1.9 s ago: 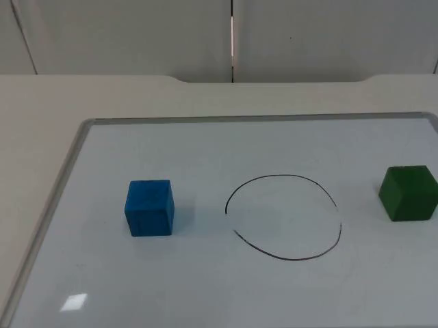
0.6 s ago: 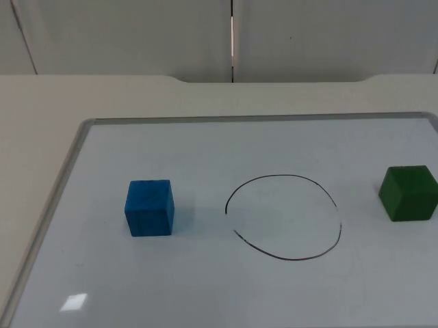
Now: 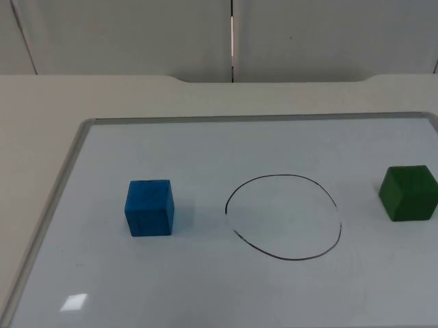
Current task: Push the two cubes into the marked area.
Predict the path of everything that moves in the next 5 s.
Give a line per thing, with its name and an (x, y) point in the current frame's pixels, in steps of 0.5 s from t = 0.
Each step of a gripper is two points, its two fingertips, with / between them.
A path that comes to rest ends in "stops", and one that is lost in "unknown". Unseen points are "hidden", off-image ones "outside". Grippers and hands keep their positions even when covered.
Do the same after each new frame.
blue cube: (149, 208) (149, 208) (149, 208) (149, 208) (149, 208) (149, 208) (149, 208) (149, 208) (149, 208) (160, 209) (167, 210)
robot's left gripper: outside outside (4, 138)/(4, 138) (40, 162)/(40, 162) (87, 176)/(87, 176) (96, 187)/(96, 187) (104, 215)/(104, 215) (117, 205)/(117, 205) (119, 210)/(119, 210) (139, 223)/(139, 223) (142, 222)/(142, 222)

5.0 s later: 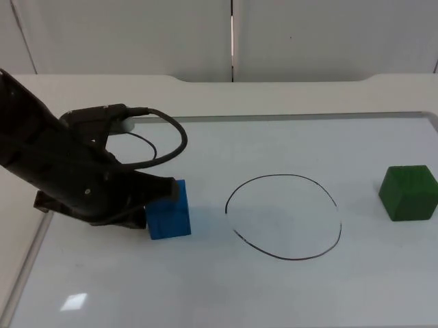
blue cube: (167, 210) (177, 209) (188, 210) (194, 210) (197, 209) (200, 210) (209, 212) (217, 215) (225, 217) (233, 217) (238, 217)
robot's left gripper: (142, 222)/(142, 222) (158, 219)/(158, 219) (159, 219)/(159, 219) (170, 221)/(170, 221) (174, 205)/(174, 205) (179, 208)/(179, 208) (187, 213)/(187, 213) (193, 220)/(193, 220) (197, 224)/(197, 224) (209, 226)/(209, 226) (210, 224)/(210, 224)

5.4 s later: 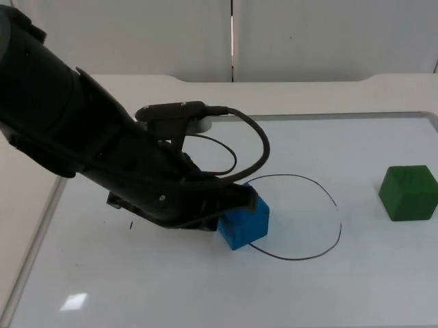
blue cube: (242, 217) (249, 214) (255, 213) (260, 211) (264, 210) (265, 210) (269, 207) stops
robot's left gripper: (217, 225)/(217, 225) (226, 229)/(226, 229) (233, 227)/(233, 227) (242, 226)/(242, 226) (240, 218)/(240, 218) (237, 215)/(237, 215) (241, 212)/(241, 212) (245, 205)/(245, 205) (220, 99)/(220, 99) outside outside

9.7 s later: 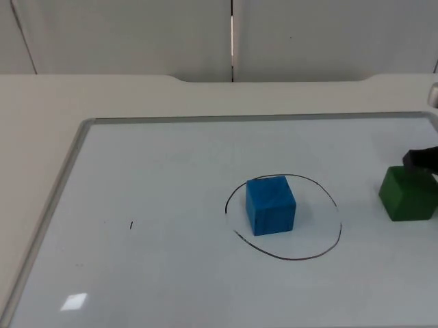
green cube: (409, 193) (398, 195) (391, 194) (372, 193) (366, 191) (357, 193) (351, 193) (336, 197) (327, 200) (315, 204) (315, 204)
robot's right gripper: outside outside outside (413, 198)/(414, 198) (403, 173)/(403, 173) (392, 170)/(393, 170) (386, 170)/(386, 170) (371, 172)/(371, 172) (359, 175)/(359, 175) (349, 176)/(350, 176) (406, 69)/(406, 69)

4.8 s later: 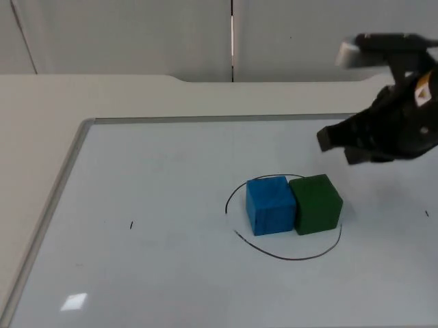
robot's right gripper: (365, 151)/(366, 151) outside outside outside outside outside outside outside outside outside outside

